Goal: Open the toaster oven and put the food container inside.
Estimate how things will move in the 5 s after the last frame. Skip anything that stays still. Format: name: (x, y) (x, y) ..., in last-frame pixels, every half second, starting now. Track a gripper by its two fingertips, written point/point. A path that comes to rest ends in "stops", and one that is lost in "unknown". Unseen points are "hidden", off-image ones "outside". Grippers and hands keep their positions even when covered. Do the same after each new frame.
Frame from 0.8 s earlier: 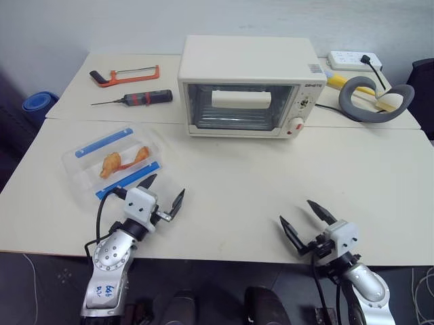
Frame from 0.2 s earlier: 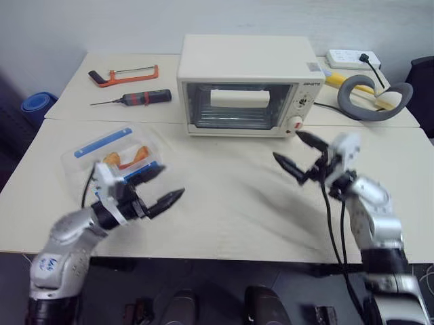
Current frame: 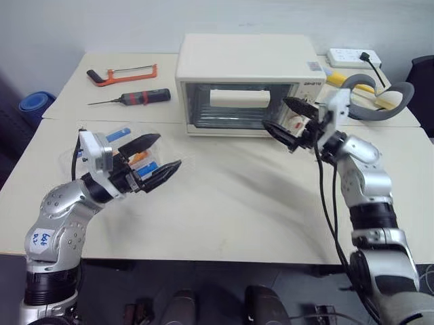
clear food container with blue clips: (110, 165) (104, 167) (102, 167) (104, 166) (108, 165) (108, 165) (112, 163) (111, 164) (102, 167) (100, 165) (132, 146)
glass toaster oven door with white handle: (238, 106) (231, 108) (229, 125) (233, 125) (233, 157) (231, 158) (234, 159) (233, 160) (226, 160) (227, 160) (235, 158)
left gripper: (161, 135)/(182, 160) (163, 138)/(184, 160) (150, 106)/(159, 112) (181, 106)/(183, 108) (194, 156)/(195, 158) (136, 148)/(151, 158) (81, 162)/(95, 172) (65, 177)/(67, 181) (79, 172)/(80, 175) (71, 179)/(73, 183) (96, 146)/(94, 156)
right gripper: (262, 121)/(283, 98) (239, 130)/(258, 107) (237, 158)/(254, 131) (243, 162)/(262, 134) (305, 202)/(326, 176) (285, 201)/(302, 170) (261, 199)/(275, 161) (247, 199)/(258, 159) (254, 201)/(266, 164) (258, 199)/(271, 163) (272, 196)/(288, 162)

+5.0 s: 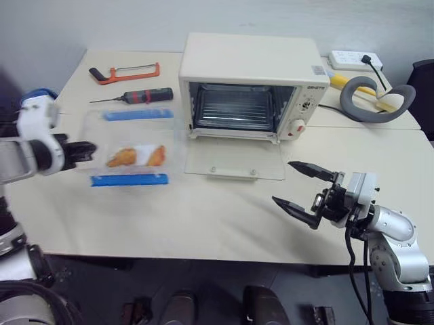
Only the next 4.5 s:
clear food container with blue clips: (132, 146) (221, 139) (241, 149) (233, 151) (237, 148) (238, 125) (231, 105) (227, 104) stops
glass toaster oven door with white handle: (235, 158) (235, 158) (237, 160) (231, 160) (234, 160) (235, 160) (231, 159) (228, 158) (228, 156) (229, 125)
left gripper: (96, 146)/(94, 156) (180, 133)/(181, 142) (210, 135)/(210, 139) (149, 139)/(163, 146) (195, 160)/(200, 163) (220, 150)/(221, 152) (219, 126)/(221, 129) (190, 143)/(191, 145) (159, 153)/(168, 170) (145, 130)/(163, 155)
right gripper: (272, 196)/(288, 162) (281, 199)/(302, 169) (282, 196)/(308, 167) (275, 220)/(287, 192) (263, 197)/(267, 187) (257, 157)/(258, 155) (253, 130)/(254, 128) (271, 142)/(272, 139) (275, 164)/(276, 161) (276, 122)/(279, 119)

